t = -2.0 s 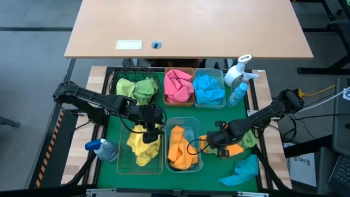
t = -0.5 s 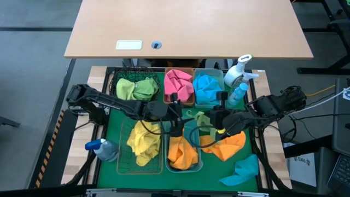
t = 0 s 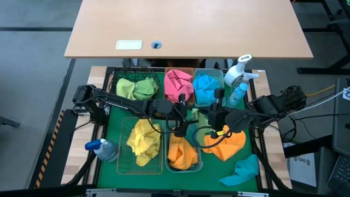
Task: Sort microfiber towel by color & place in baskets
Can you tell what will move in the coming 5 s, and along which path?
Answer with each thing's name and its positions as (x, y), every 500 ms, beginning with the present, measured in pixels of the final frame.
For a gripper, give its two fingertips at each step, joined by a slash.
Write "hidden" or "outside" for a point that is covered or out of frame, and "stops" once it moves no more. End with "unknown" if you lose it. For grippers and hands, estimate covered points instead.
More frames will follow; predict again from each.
green microfiber towel: (202, 122) (201, 122) (192, 116) (164, 93) (138, 76) (139, 83) (139, 86) (139, 87) (139, 88) stops
robot's left gripper: (200, 111)/(200, 121) (200, 111)/(200, 116) (196, 107)/(196, 108) (166, 77)/(167, 77) (131, 60)/(131, 60) (131, 72)/(132, 72) (134, 67)/(136, 69) (129, 74)/(134, 77) (133, 87)/(136, 89) (124, 92)/(128, 93) (132, 99)/(134, 100)
robot's right gripper: (197, 109)/(197, 109) (197, 109)/(197, 109) (198, 111)/(199, 103) (203, 112)/(204, 104) (205, 121)/(204, 114) (205, 121)/(204, 114) (205, 122)/(204, 114) (205, 123)/(204, 115) (206, 126)/(205, 118) (208, 128)/(207, 122) (208, 129)/(207, 122)

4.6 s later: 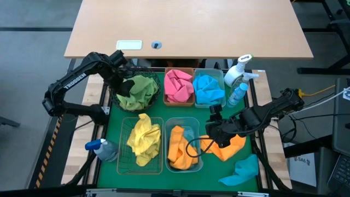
orange microfiber towel: (224, 144) (224, 144) (224, 144) (224, 144) (223, 143) (223, 142) (221, 139) (215, 132) (206, 128) (188, 136) (184, 151)
robot's left gripper: (125, 96)/(129, 96) (134, 98)/(135, 98) (141, 88)/(143, 90) (143, 92)/(144, 95) (143, 94)/(144, 97) (143, 95)/(145, 97) (143, 94)/(145, 97) (143, 92)/(145, 95) stops
robot's right gripper: (208, 128)/(207, 122) (208, 129)/(207, 122) (215, 137)/(215, 130) (224, 147)/(224, 142) (222, 141)/(222, 135) (222, 142)/(222, 137) (222, 139)/(222, 139) (222, 133)/(222, 133) (213, 122)/(213, 122) (197, 133)/(196, 133) (188, 143)/(188, 143)

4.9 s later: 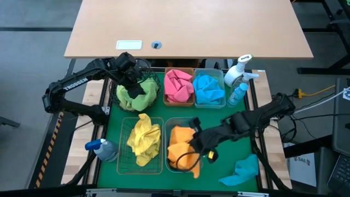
orange microfiber towel: (184, 153) (183, 146) (182, 140) stops
blue microfiber towel: (242, 171) (242, 171) (242, 171) (242, 171) (242, 171) (242, 171) (242, 171) (242, 171) (241, 171) (236, 166) (221, 155)
robot's left gripper: (143, 91)/(145, 94) (143, 91)/(145, 94) (143, 91)/(145, 94) (143, 91)/(145, 94) (143, 91)/(145, 94) (143, 91)/(145, 94) (144, 94)/(146, 97) (145, 100)/(146, 103) (147, 96)/(148, 100) stops
robot's right gripper: (188, 144)/(188, 143) (184, 128)/(184, 128) (186, 135)/(185, 135) (185, 133)/(184, 130) (189, 137)/(186, 129) (210, 155)/(208, 147) (230, 173)/(231, 165) (242, 172)/(244, 164) (241, 171)/(242, 163) (235, 165)/(235, 163) (223, 156)/(223, 156)

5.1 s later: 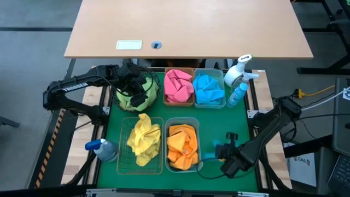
blue microfiber towel: (218, 153) (212, 121) (205, 88) (205, 84) (206, 83) (203, 85) (205, 86) (206, 86) stops
robot's left gripper: (146, 94)/(148, 98) (150, 91)/(151, 96) (160, 92)/(157, 98) (128, 88)/(127, 95) (131, 97)/(130, 103) (138, 99)/(138, 103) (139, 100)/(139, 105) stops
robot's right gripper: (223, 151)/(223, 151) (215, 120)/(215, 120) (217, 82)/(217, 81) (212, 81)/(212, 81) (213, 74)/(213, 73) (205, 80)/(205, 80) (214, 84)/(214, 84) (212, 90)/(212, 90) (211, 92)/(213, 89) (210, 91)/(214, 86) (207, 87)/(211, 82)

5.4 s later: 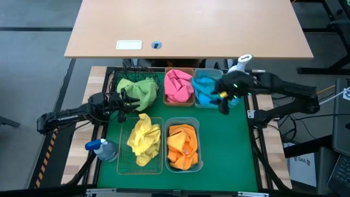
robot's right gripper: (208, 101)/(210, 93) (226, 108)/(227, 100) (218, 130)/(217, 122) (223, 129)/(221, 121) (228, 124)/(227, 116) (225, 127)/(224, 118) (220, 118)/(220, 110) (218, 114)/(218, 106) stops

